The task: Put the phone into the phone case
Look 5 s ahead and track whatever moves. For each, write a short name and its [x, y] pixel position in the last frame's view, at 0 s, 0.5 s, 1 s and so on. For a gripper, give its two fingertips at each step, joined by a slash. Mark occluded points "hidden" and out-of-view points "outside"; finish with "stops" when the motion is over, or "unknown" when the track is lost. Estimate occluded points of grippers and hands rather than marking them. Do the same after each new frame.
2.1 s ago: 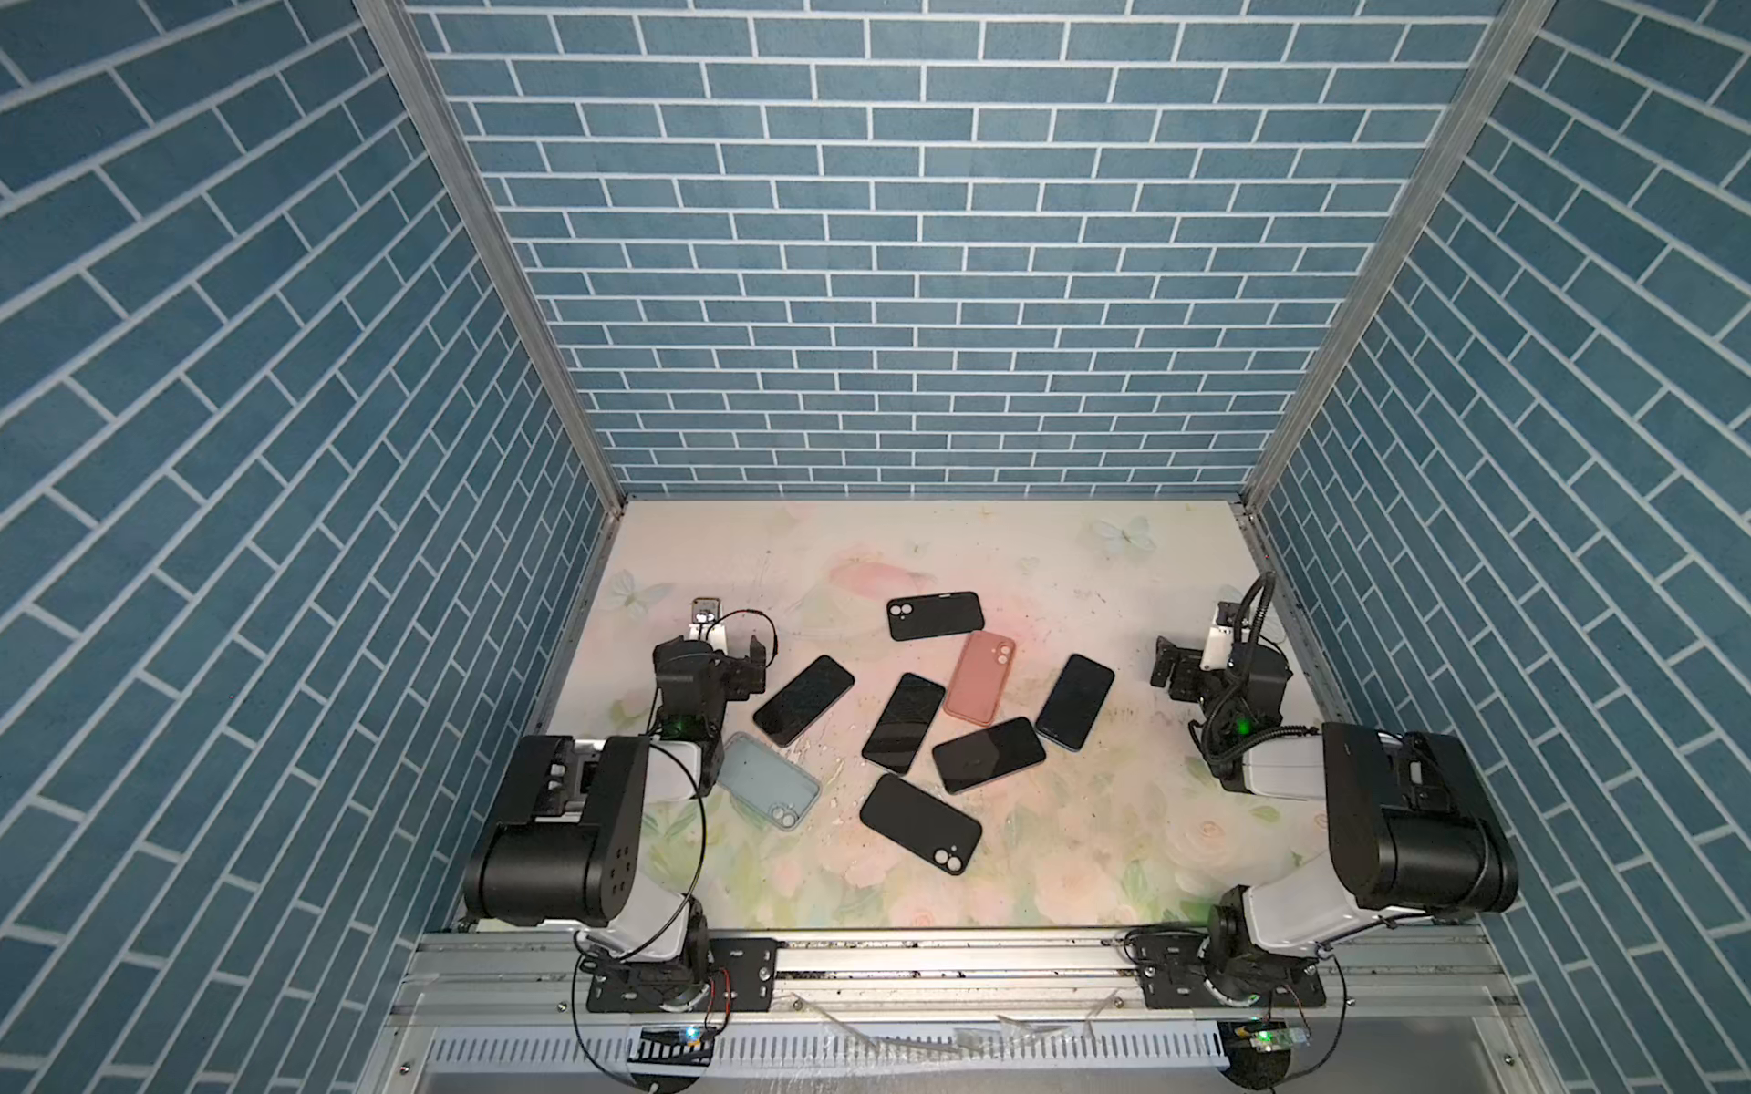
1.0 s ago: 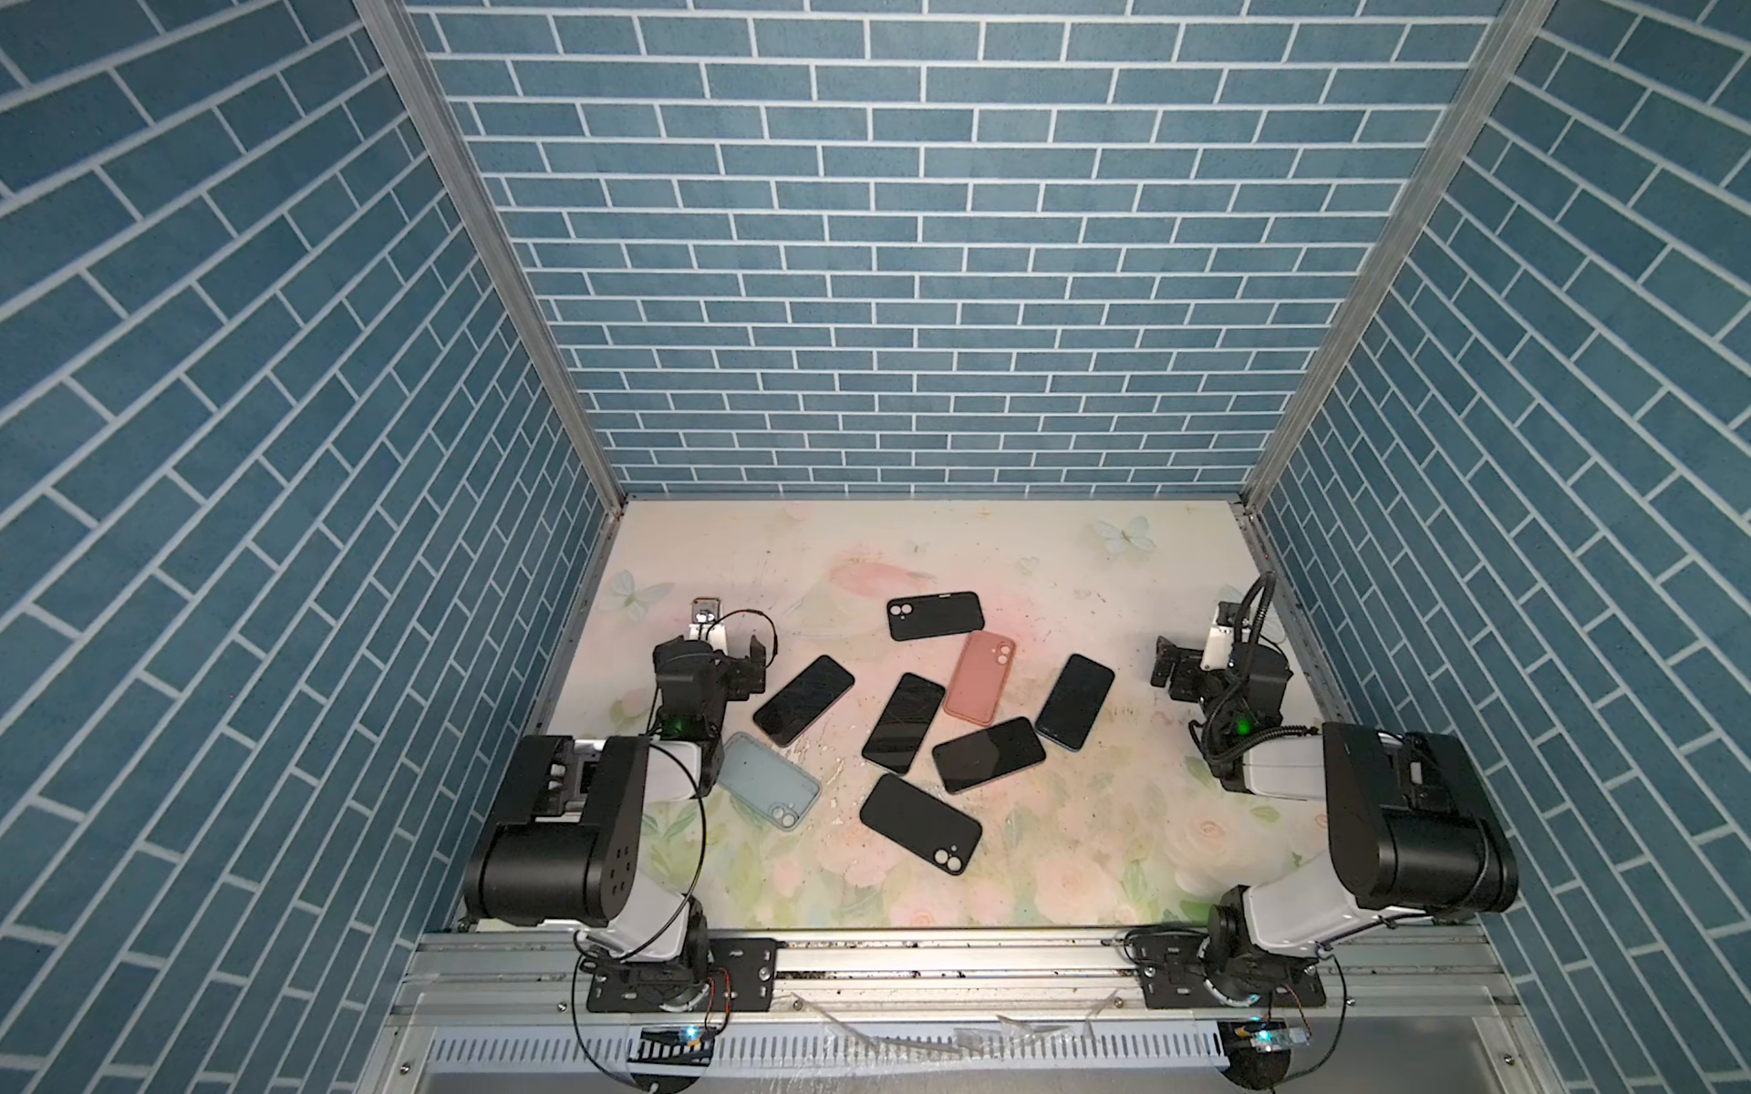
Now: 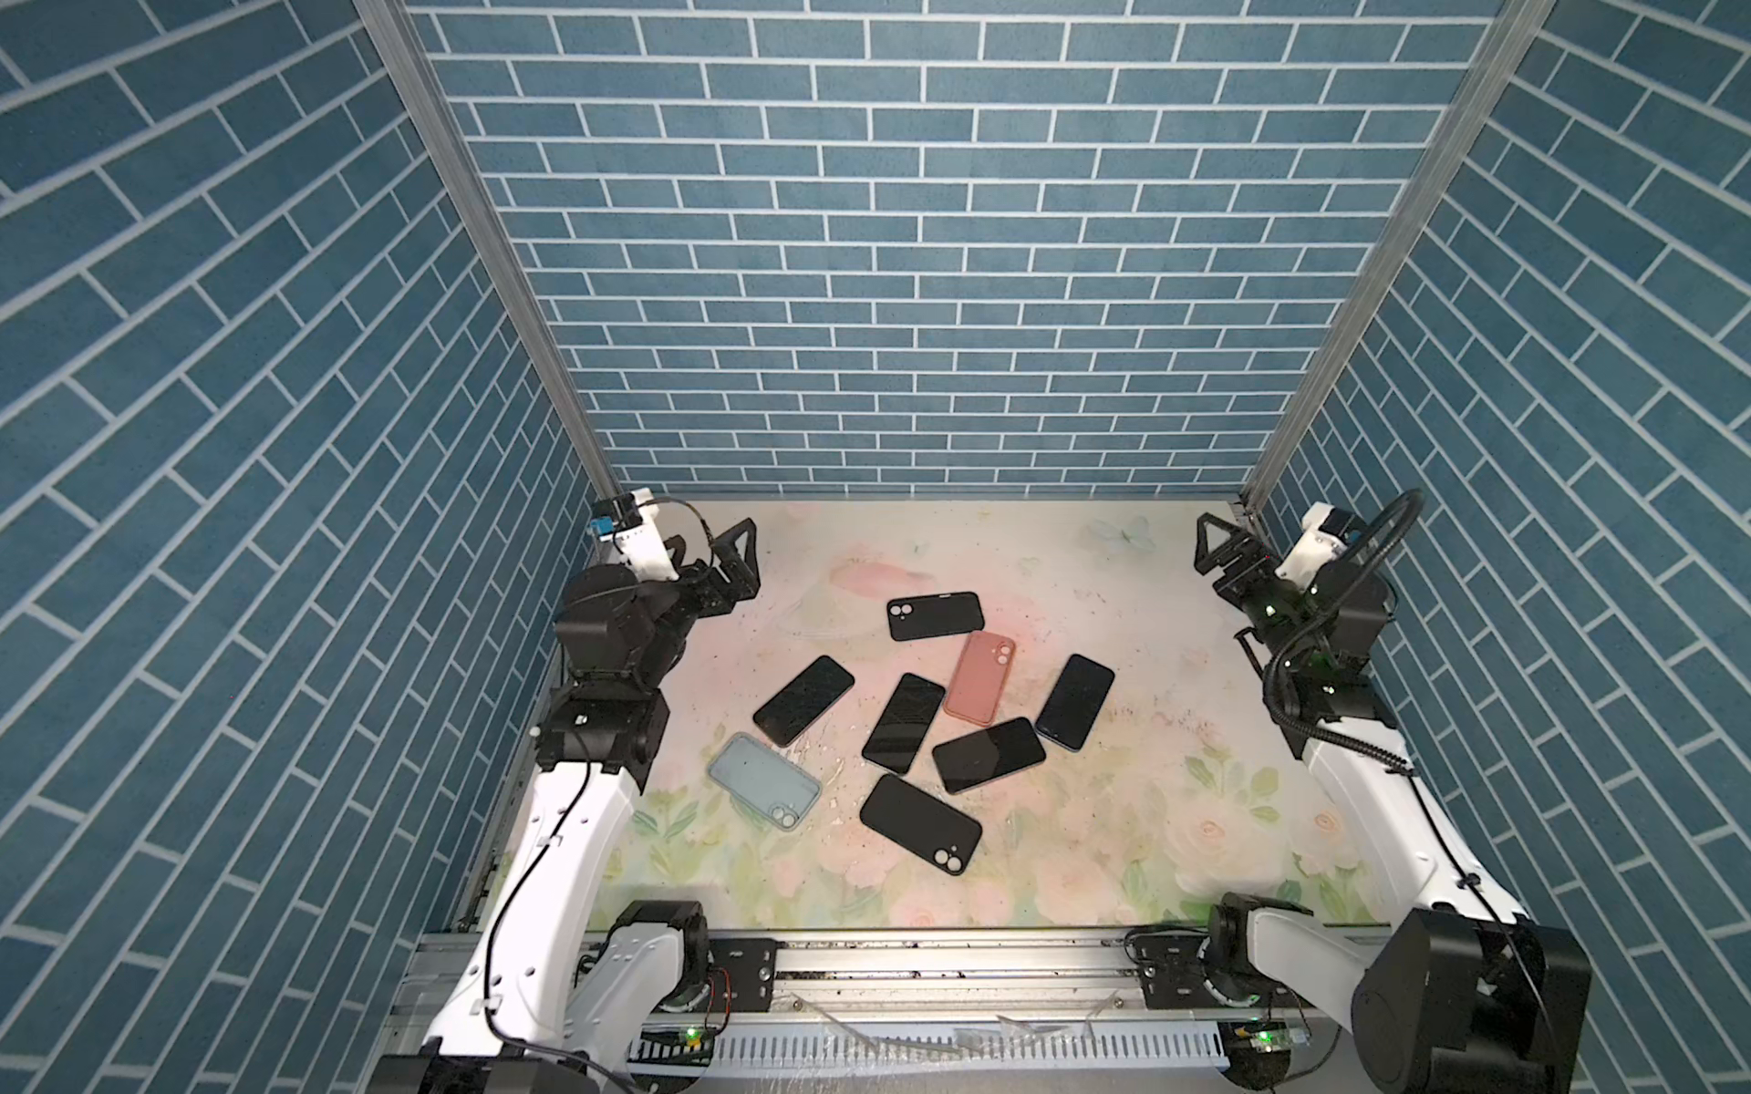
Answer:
robot's left gripper: [685, 538]/[751, 524] [816, 690]/[878, 676] [844, 798]/[892, 764] [859, 768]/[900, 732] [867, 761]/[905, 726] [877, 754]/[910, 718] [875, 748]/[909, 715] [850, 760]/[893, 733] [862, 763]/[904, 743] [879, 755]/[910, 738] [880, 755]/[907, 740]
robot's right gripper: [1203, 520]/[1243, 551] [1043, 586]/[1091, 594] [942, 647]/[978, 633] [906, 678]/[938, 665] [904, 693]/[935, 681] [914, 685]/[936, 676] [903, 697]/[922, 690] [920, 689]/[946, 681] [921, 714]/[952, 716] [909, 714]/[939, 721] [895, 709]/[923, 719]

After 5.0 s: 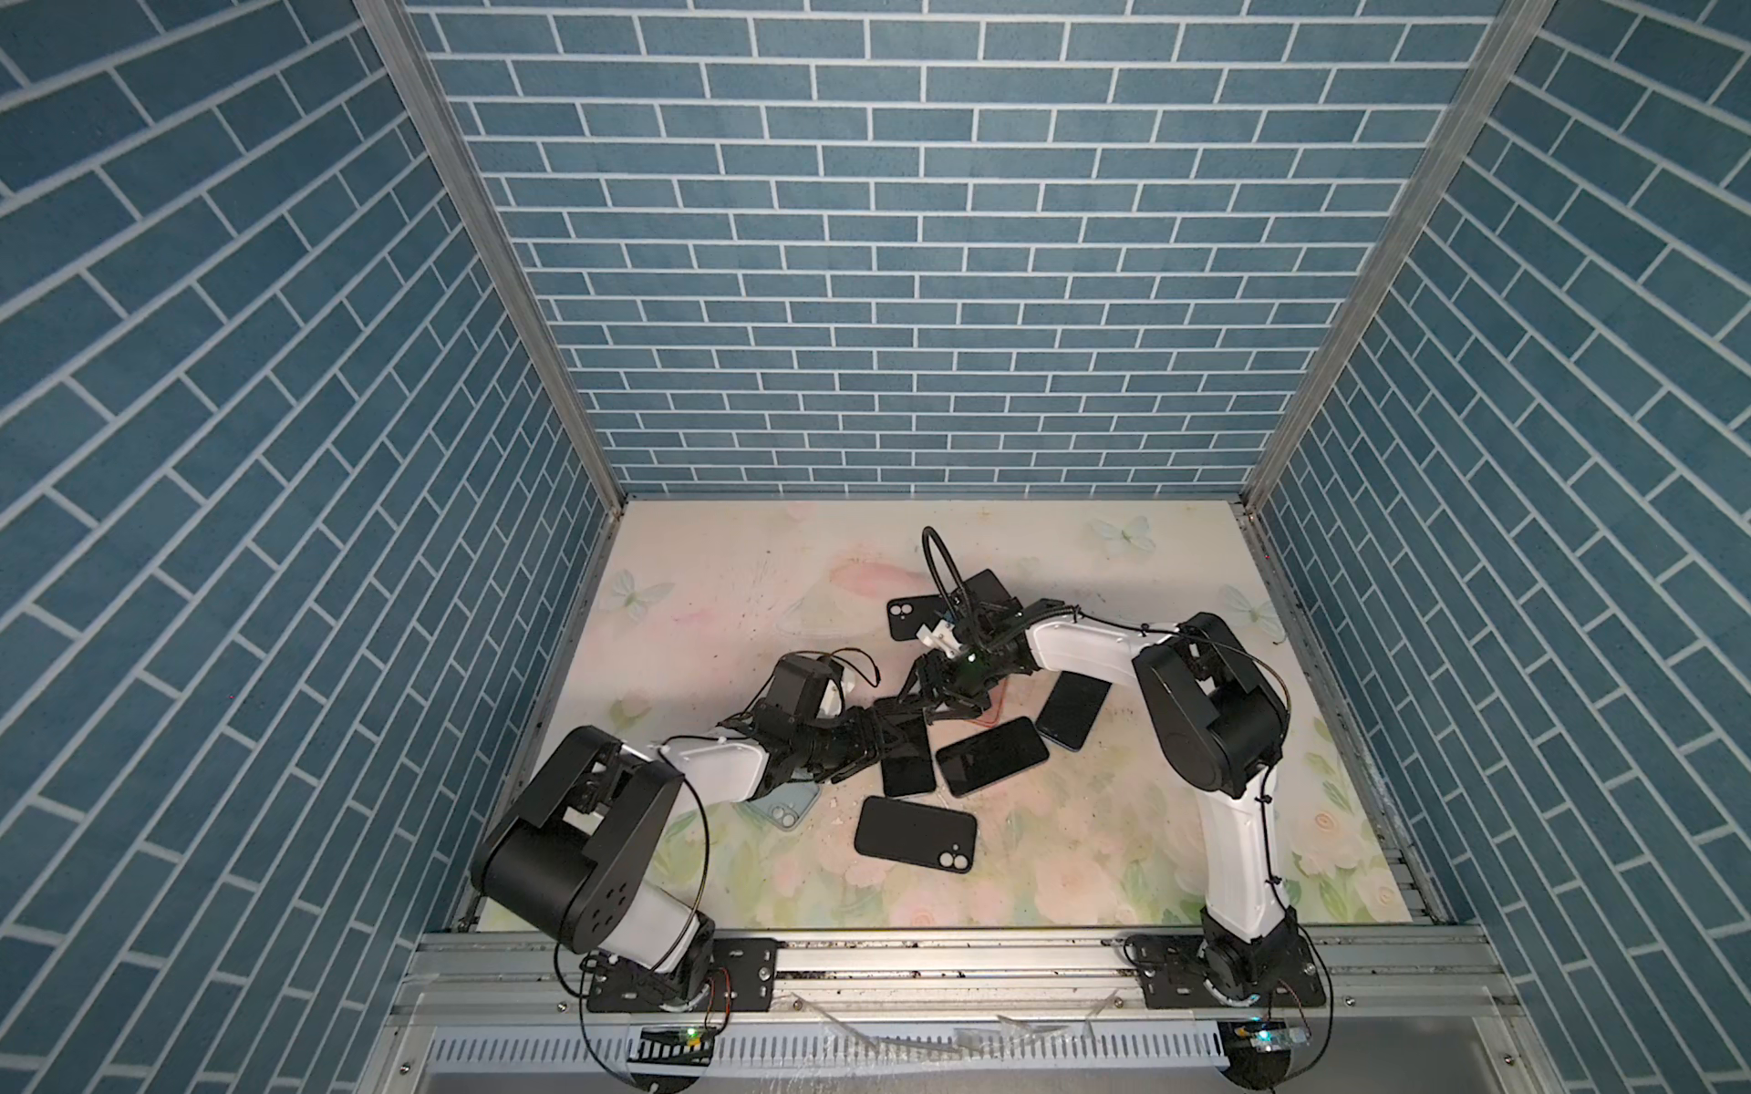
black phone: [906, 744] [908, 747] [910, 740] [914, 699] [929, 613] [945, 546] [949, 523] [947, 523] [935, 536] [932, 569] [940, 610]
robot's left gripper: [880, 755]/[907, 740] [882, 745]/[902, 732] [888, 739]/[905, 727] [880, 729]/[903, 714] [859, 646]/[891, 632] [907, 608]/[918, 585] [929, 570]/[935, 555] [938, 550]/[939, 547] [922, 563]/[923, 561] [909, 615]/[911, 615] [911, 633]/[912, 633]
robot's right gripper: [895, 709]/[923, 719] [893, 710]/[918, 721] [894, 715]/[907, 721] [902, 705]/[905, 706] [955, 548]/[958, 550] [969, 506]/[970, 509] [957, 515]/[957, 518] [959, 505]/[959, 507] [1001, 510]/[1006, 521] [1021, 602]/[1033, 593] [996, 622]/[997, 615]

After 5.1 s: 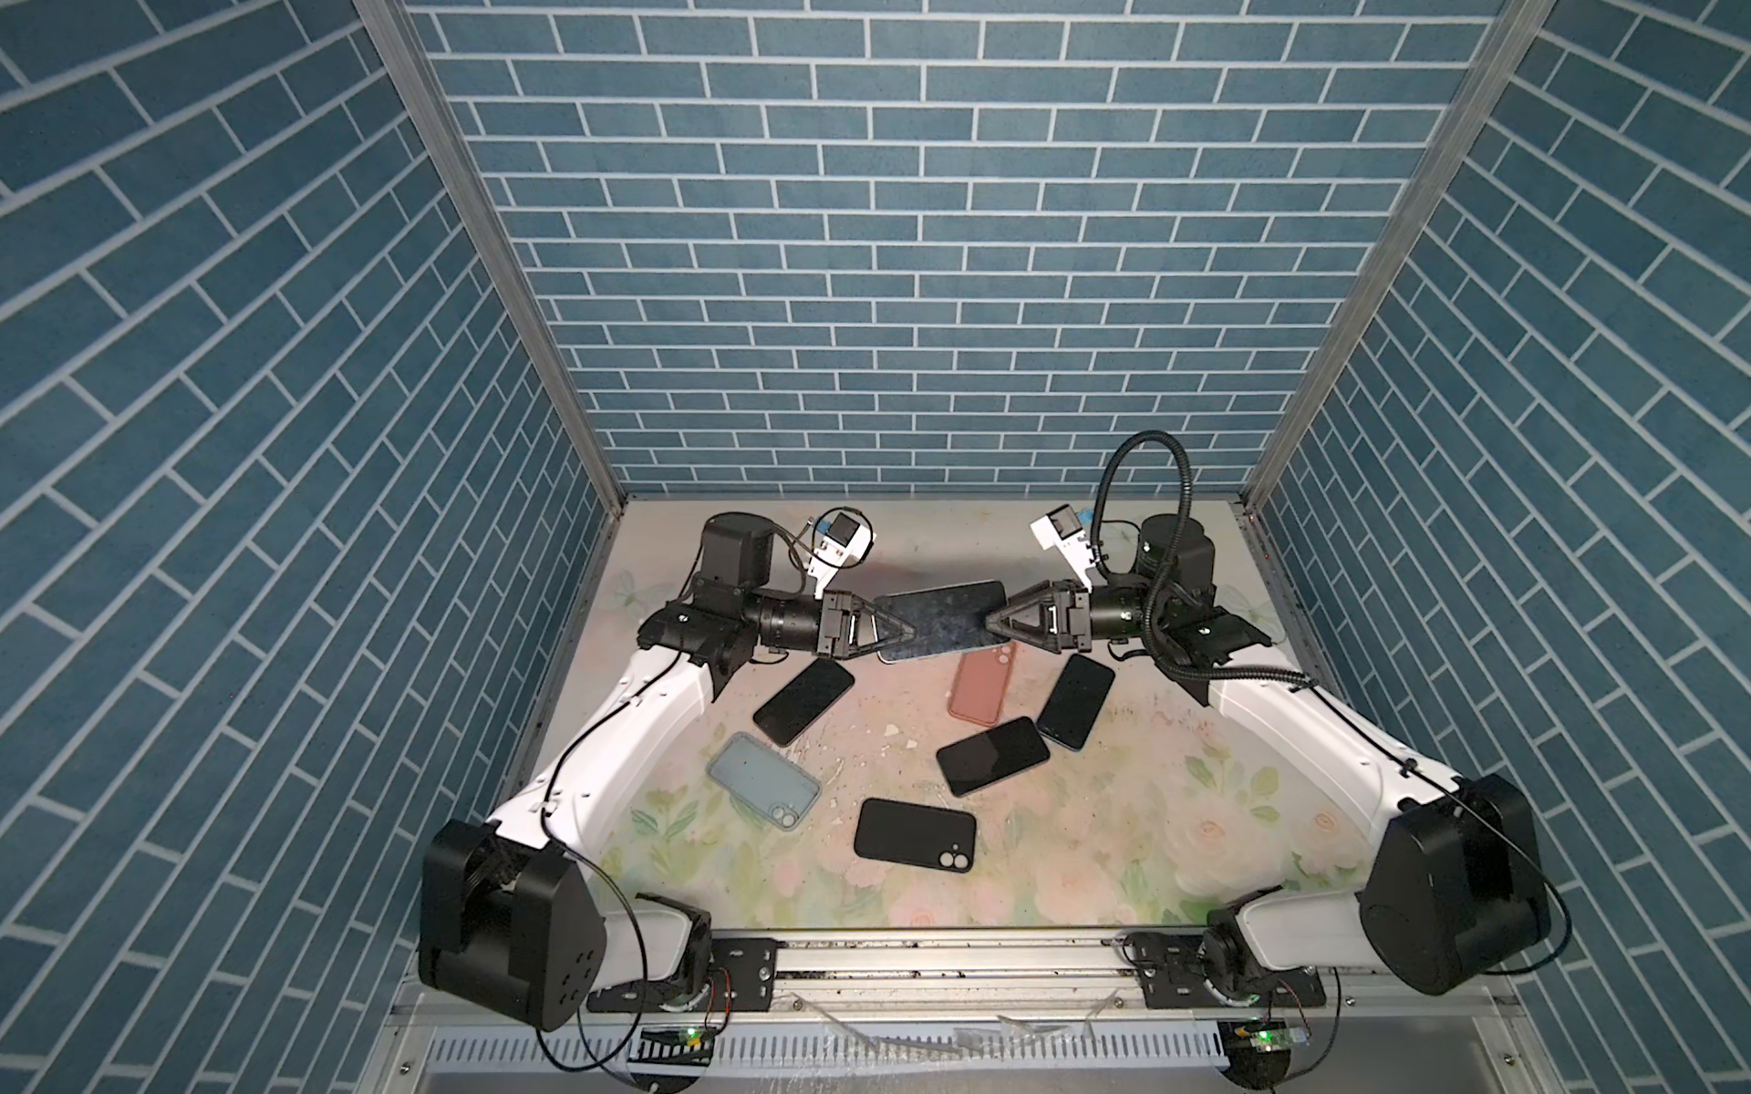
black phone: [941, 618] [946, 614] [952, 608] [965, 603] [975, 609] [985, 615] [991, 618] [994, 618] [1002, 620] [1020, 623] [1040, 621]
light blue phone case: [763, 779] [763, 779] [763, 779] [763, 779] [763, 779] [763, 779] [763, 779] [776, 764] [809, 731] [844, 719] [881, 725]
robot's left gripper: [912, 632]/[913, 632] [914, 629]/[916, 628] [914, 617]/[918, 617] [810, 610]/[829, 601] [767, 734]/[796, 731] [808, 780]/[836, 779] [816, 793]/[842, 795] [818, 792]/[827, 792] [868, 720]/[870, 720] [891, 708]/[892, 707] [918, 683]/[920, 682]
robot's right gripper: [989, 620]/[988, 613] [974, 599]/[971, 597] [971, 594]/[970, 594] [992, 594]/[992, 594] [1002, 606]/[1003, 605] [1008, 607]/[1009, 607] [1012, 607]/[1013, 607] [1014, 605]/[1016, 605] [1020, 609]/[1022, 609] [1046, 606]/[1048, 606] [1057, 611]/[1060, 611]

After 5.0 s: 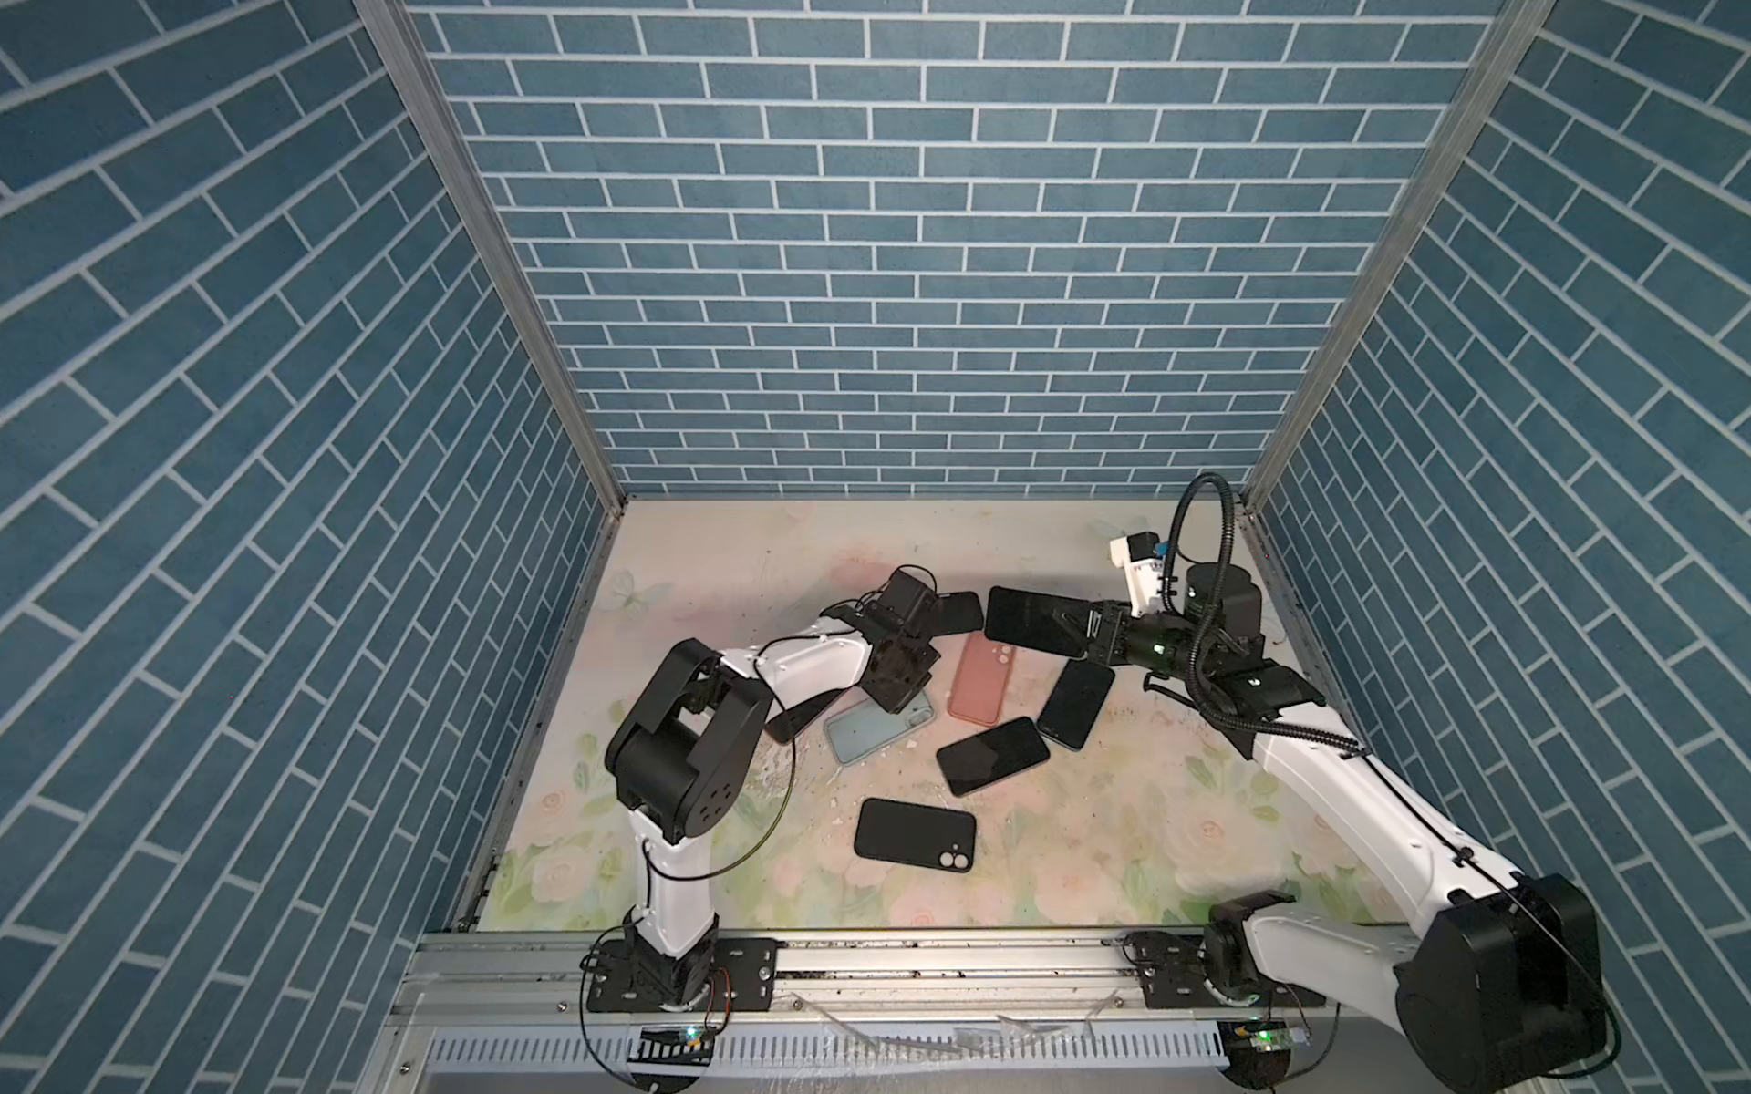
black phone: [1040, 621] [1027, 620] [1007, 618] [922, 676] [889, 697] [887, 709] [886, 715] [886, 718] [886, 719] [884, 719] [865, 717]
robot's left gripper: [918, 683]/[920, 682] [901, 690]/[950, 653] [785, 612]/[850, 592] [795, 734]/[845, 705] [813, 754]/[851, 715] [827, 745]/[860, 706] [832, 740]/[863, 700] [822, 762]/[854, 720] [827, 755]/[858, 714] [834, 747]/[862, 706] [801, 770]/[834, 725]
robot's right gripper: [1057, 611]/[1060, 611] [1063, 616]/[1066, 617] [1019, 606]/[1021, 606] [927, 659]/[929, 659] [894, 680]/[897, 680] [893, 694]/[896, 694] [894, 700]/[897, 700] [898, 704]/[900, 705] [895, 706]/[897, 706] [890, 703]/[893, 703] [872, 701]/[876, 702]

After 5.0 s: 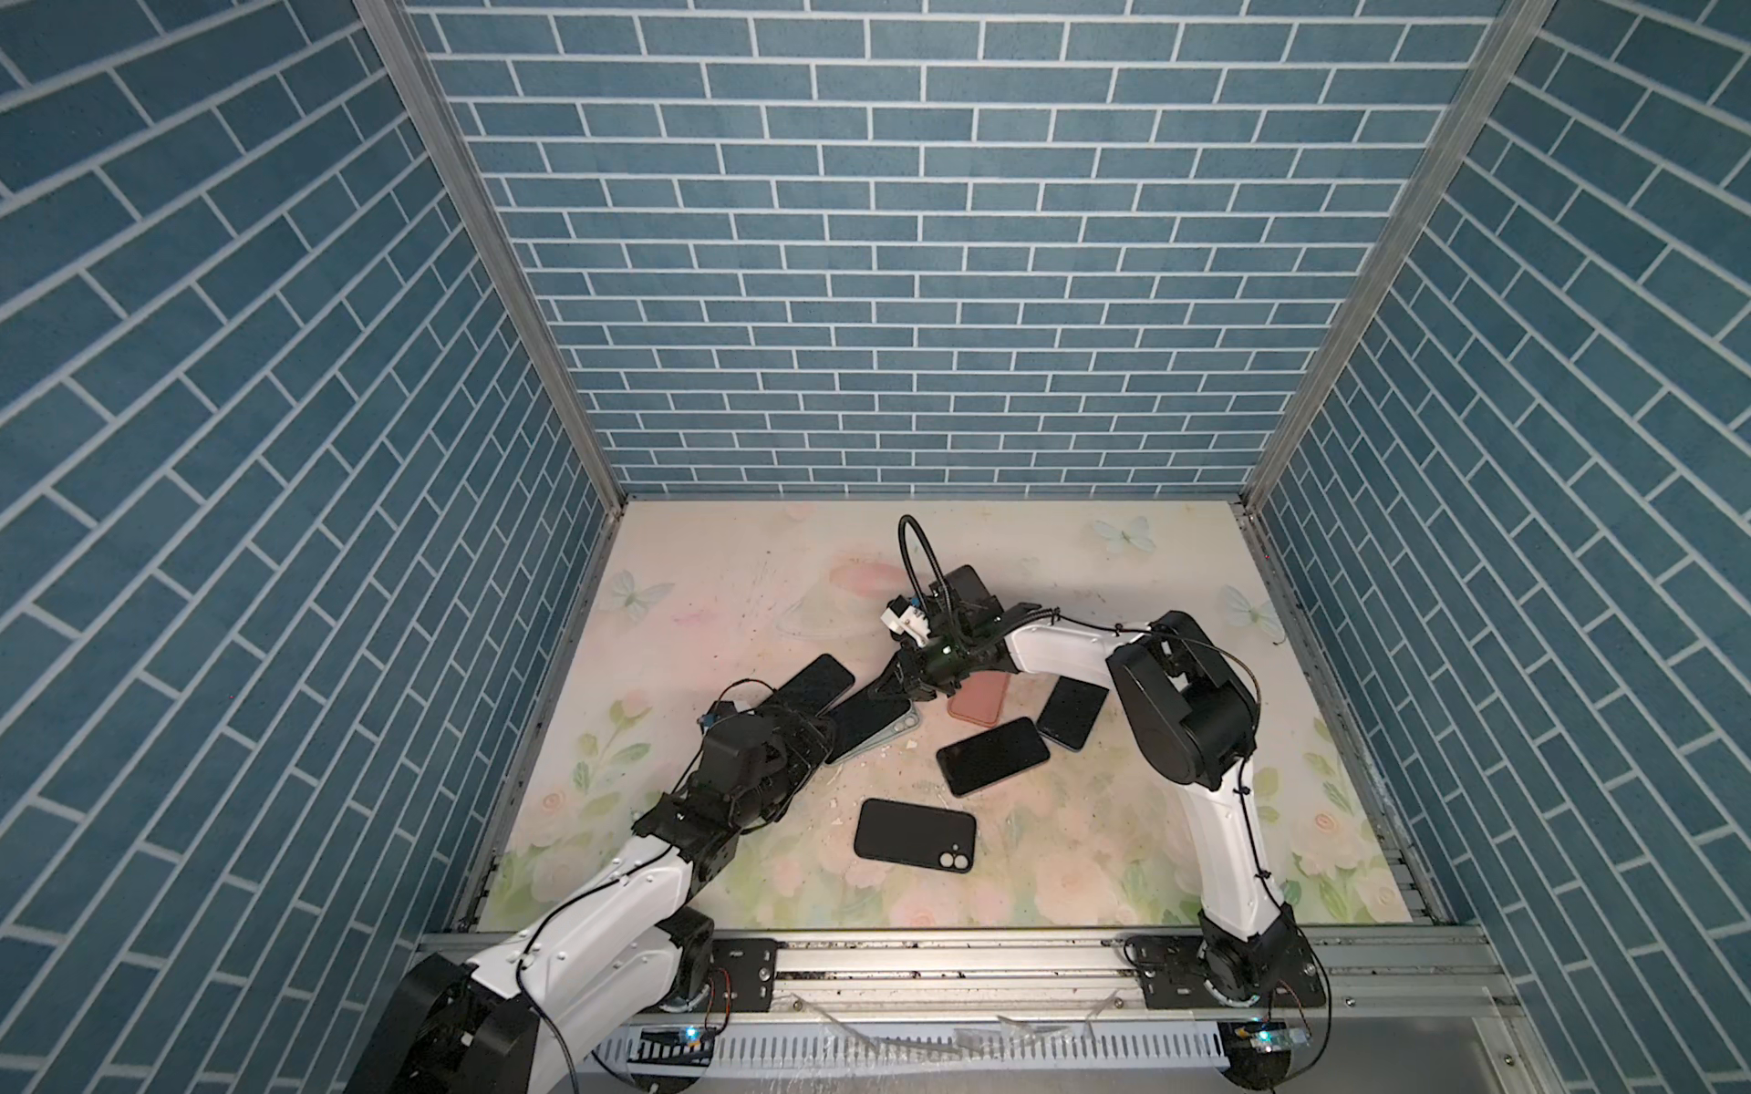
robot's left gripper: [801, 770]/[834, 725] [795, 778]/[831, 732] [791, 774]/[830, 730] [797, 758]/[842, 720] [796, 758]/[841, 720] [802, 764]/[846, 725] [828, 759]/[865, 725] [833, 754]/[868, 720] [839, 746]/[870, 715] stops
robot's right gripper: [872, 701]/[876, 702] [871, 704]/[890, 702] [902, 699]/[933, 689] [923, 702]/[953, 689] [904, 717]/[929, 703] [897, 722]/[924, 708] [899, 723]/[925, 712] [904, 718]/[926, 713] [906, 734]/[921, 735] [906, 702]/[918, 706] [913, 704]/[916, 705]

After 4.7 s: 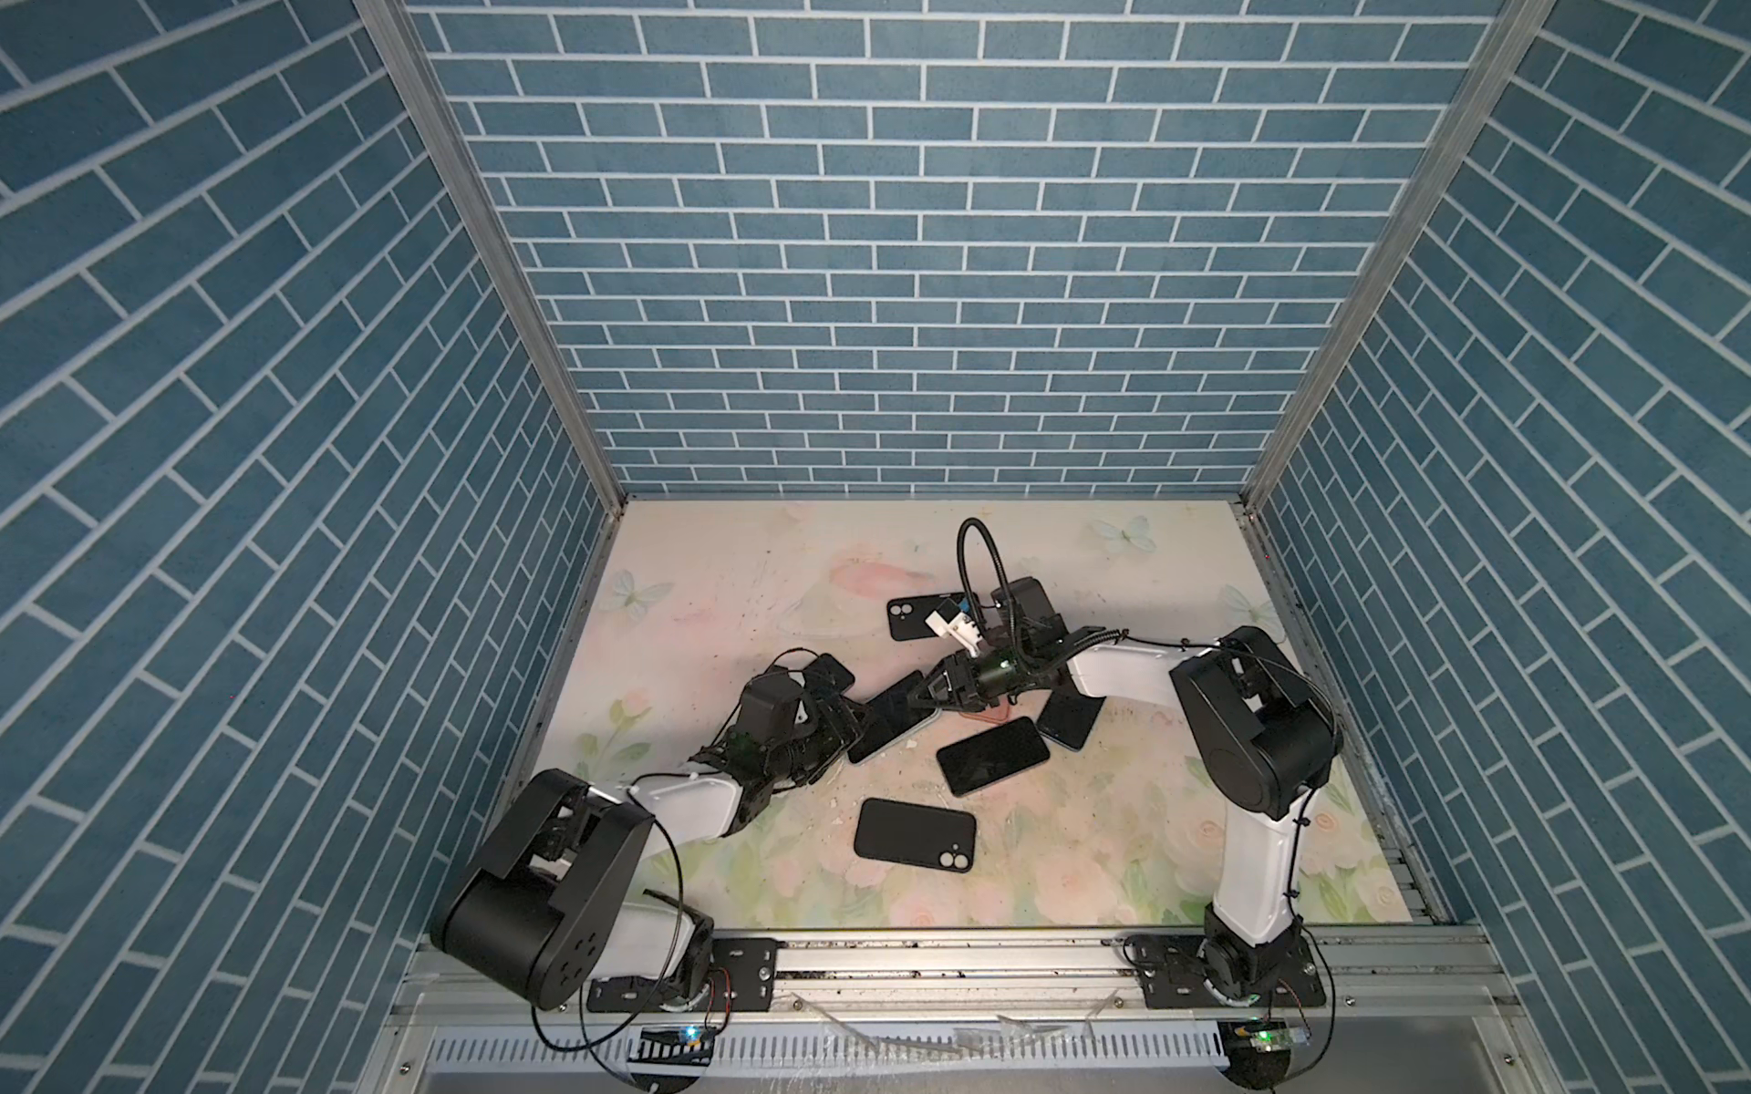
black phone: [892, 714] [893, 712] [895, 703] [897, 664] [897, 640] [901, 645] [906, 653] [909, 652] [911, 651] [884, 651] [856, 653]
light blue phone case: [892, 717] [893, 715] [895, 706] [897, 667] [897, 643] [901, 645] [906, 654] [909, 654] [911, 654] [884, 651] [856, 653]
robot's left gripper: [843, 744]/[873, 715] [844, 743]/[873, 714] [818, 726]/[860, 693] [857, 668]/[885, 652] [879, 637]/[888, 634] [888, 635]/[890, 634] [897, 647]/[899, 646] [898, 643]/[900, 642] [899, 642]/[900, 641] [874, 642]/[876, 641] [847, 647]/[850, 644]
robot's right gripper: [908, 702]/[917, 705] [914, 706]/[917, 707] [926, 690]/[929, 691] [934, 646]/[935, 647] [930, 631]/[930, 632] [935, 629]/[934, 630] [934, 598]/[934, 601] [922, 607]/[921, 609] [923, 605]/[922, 607] [951, 590]/[959, 590] [964, 624]/[977, 626]

